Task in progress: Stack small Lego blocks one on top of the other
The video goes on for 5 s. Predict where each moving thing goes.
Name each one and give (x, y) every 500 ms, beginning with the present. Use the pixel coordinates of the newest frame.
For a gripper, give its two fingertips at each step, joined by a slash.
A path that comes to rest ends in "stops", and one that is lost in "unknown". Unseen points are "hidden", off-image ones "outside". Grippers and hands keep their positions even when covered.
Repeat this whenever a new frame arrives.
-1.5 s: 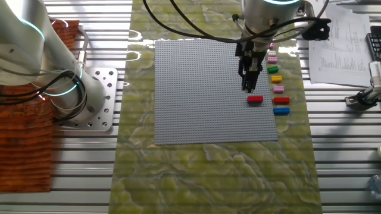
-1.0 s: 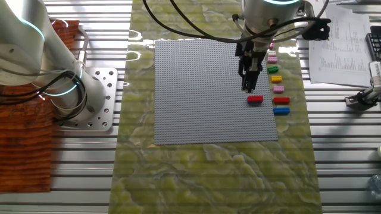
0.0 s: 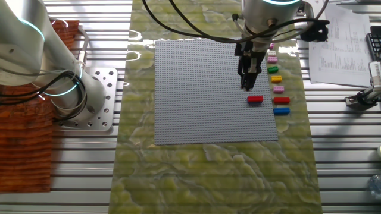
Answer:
gripper: (242, 57)/(245, 88) (243, 65)/(243, 83) (244, 75)/(244, 77) (253, 79)/(253, 79) (265, 90)/(265, 90) (272, 96)/(272, 96) (276, 98)/(276, 98) (278, 97)/(278, 97) (276, 95)/(277, 99) (277, 100)/(278, 105) (280, 102)/(281, 109)

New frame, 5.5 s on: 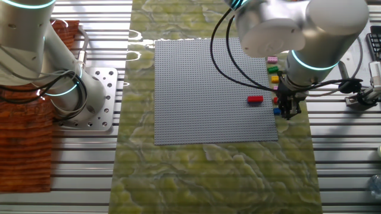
blue Lego brick: (282, 111) (282, 111) (282, 111) (282, 111) (282, 111) (282, 111) (282, 111) (282, 111) (282, 110) (284, 109) (276, 103)
gripper: (280, 103)/(282, 114) (280, 105)/(282, 116) (280, 105)/(283, 116) (281, 108)/(282, 113) (281, 108)/(282, 114) (280, 108)/(282, 113) (282, 107)/(283, 113) (282, 108)/(283, 111) (283, 108)/(284, 111) (284, 106)/(285, 110) (287, 100)/(287, 104)

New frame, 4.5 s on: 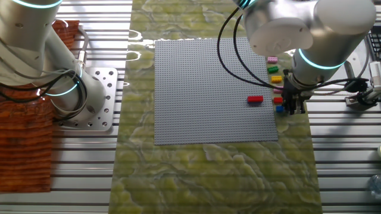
blue Lego brick: (284, 109) (276, 103) (268, 98) (261, 94) (259, 97) stops
gripper: (284, 106)/(285, 110) (287, 100)/(287, 104) (278, 92)/(279, 95) (261, 92)/(261, 96) (259, 95)/(260, 98) stops

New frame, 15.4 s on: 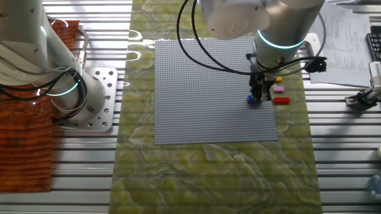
gripper: (254, 97)/(254, 97) (255, 97)/(255, 97) (261, 92)/(261, 92) (267, 95)/(267, 95) (264, 96)/(264, 96) (263, 97)/(263, 97) (262, 98)/(262, 98) (262, 98)/(262, 98) (263, 94)/(263, 94) (263, 88)/(263, 88) (262, 85)/(262, 85)

